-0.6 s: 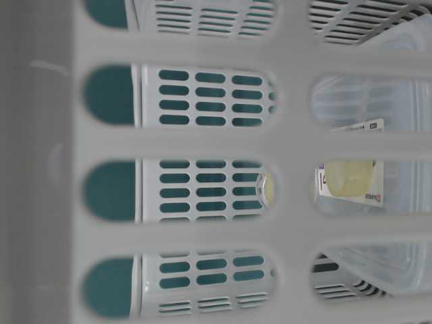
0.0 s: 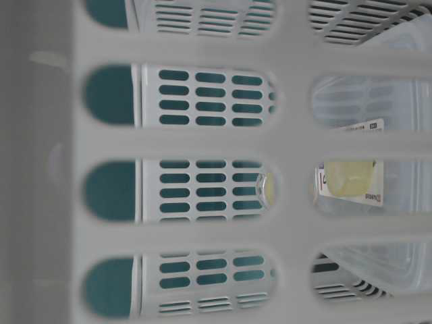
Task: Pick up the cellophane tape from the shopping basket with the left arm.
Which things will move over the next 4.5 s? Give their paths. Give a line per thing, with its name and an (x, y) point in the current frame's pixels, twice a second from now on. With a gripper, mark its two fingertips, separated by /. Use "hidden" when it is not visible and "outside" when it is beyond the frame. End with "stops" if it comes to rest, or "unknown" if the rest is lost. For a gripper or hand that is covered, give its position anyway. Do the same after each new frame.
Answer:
yellowish cellophane tape roll: (349, 173) (349, 173) (349, 173) (350, 173) (350, 173) (353, 173) (265, 171) (115, 169) hidden hidden
black robot gripper: outside outside (169, 210)/(163, 202) (258, 194)/(250, 185) (347, 178)/(337, 169) (387, 171)/(377, 162) (290, 160)/(282, 155) (135, 150)/(130, 146) outside outside

